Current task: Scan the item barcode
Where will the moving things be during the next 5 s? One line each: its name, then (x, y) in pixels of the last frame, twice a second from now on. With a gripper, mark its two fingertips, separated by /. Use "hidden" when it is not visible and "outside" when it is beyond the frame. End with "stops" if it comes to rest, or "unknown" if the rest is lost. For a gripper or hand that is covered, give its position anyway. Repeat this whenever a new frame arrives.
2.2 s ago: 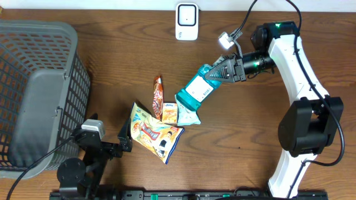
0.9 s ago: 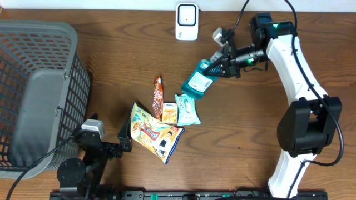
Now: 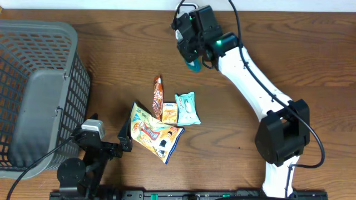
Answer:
teal mouthwash bottle: (190, 57) hidden (205, 18) (225, 27) (249, 38) (249, 42) (247, 42) (246, 44) (246, 44) (241, 49) (220, 37)
robot's right gripper: (181, 44)/(187, 40) (195, 9)/(202, 5) (186, 2)/outside outside (241, 41)/(264, 32) (241, 52)/(264, 47) (251, 40)/(259, 39) (240, 54)/(253, 52) (241, 54)/(250, 53) (236, 59)/(242, 59) (219, 47)/(224, 44)

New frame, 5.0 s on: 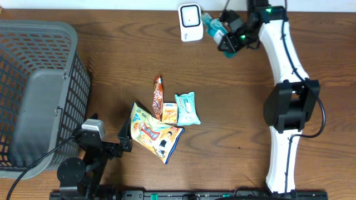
teal mouthwash bottle: (220, 37) (215, 27) (209, 18) (204, 12) (265, 32) hidden hidden (353, 97) stops
robot's right gripper: (219, 47)/(224, 44) (201, 21)/(207, 15) (209, 7)/(214, 2) (205, 13)/(209, 7) (270, 40)/(275, 35) (344, 77)/(353, 76) outside (355, 43)/outside (247, 19)/(277, 26) (189, 50)/(220, 45) (184, 92)/(208, 84)

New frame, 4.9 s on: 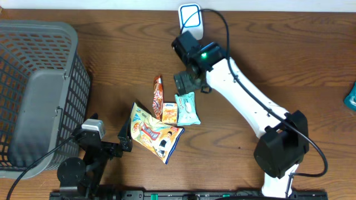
robot's right gripper: (184, 88)/(210, 80) (177, 104)/(194, 97) (178, 111)/(192, 104) (183, 111)/(198, 103) (187, 113)/(201, 105) (193, 110)/(196, 108) (194, 111)/(196, 111) (191, 118)/(192, 118) (186, 115)/(186, 115) stops

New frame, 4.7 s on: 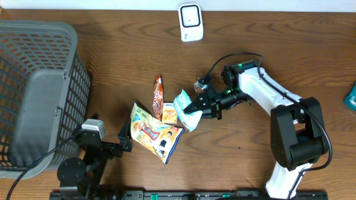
light blue wipes packet: (187, 111) (186, 108) (186, 106) (186, 102) (181, 89) (176, 77) (179, 32) (180, 7) (179, 4) hidden hidden
robot's right gripper: (186, 113)/(186, 114) (186, 115)/(187, 116) (184, 108)/(184, 108) (184, 106)/(185, 106) (179, 94)/(179, 94) (176, 80)/(177, 79) (183, 42)/(185, 40) (183, 11)/(184, 10) (190, 16)/(192, 15) (251, 14)/(253, 13) (348, 48)/(350, 48)

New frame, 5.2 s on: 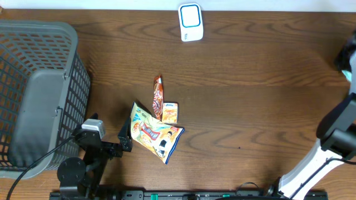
light blue wipes packet: (349, 71) (338, 87) stops
small orange tissue pack: (170, 113) (170, 113) (170, 113) (170, 113) (170, 113) (170, 113) (170, 113) (170, 113) (170, 113) (173, 113) (192, 108)
robot's right gripper: outside (341, 81)/(347, 84) (330, 63)/(355, 77) (307, 17)/(329, 37) (206, 46)/(230, 54) (164, 100)/(178, 96) (171, 106)/(181, 102) (171, 113)/(183, 110) (172, 114)/(176, 113) (177, 115)/(177, 115) (201, 103)/(209, 101)

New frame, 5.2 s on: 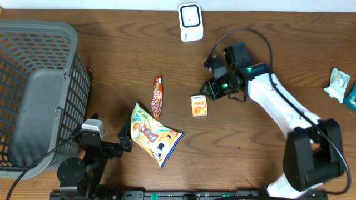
small orange tissue pack: (199, 106) (199, 106) (194, 113) (194, 113) (194, 114) (194, 114) (192, 117) (204, 123) (204, 127) stops
robot's right gripper: (202, 91)/(207, 88) (209, 92)/(209, 92) (191, 101)/(191, 101) (190, 91)/(207, 83) (198, 107)/(210, 105) (192, 111)/(204, 111) (198, 117)/(198, 117) (209, 124)/(209, 124) (209, 128)/(209, 128) stops

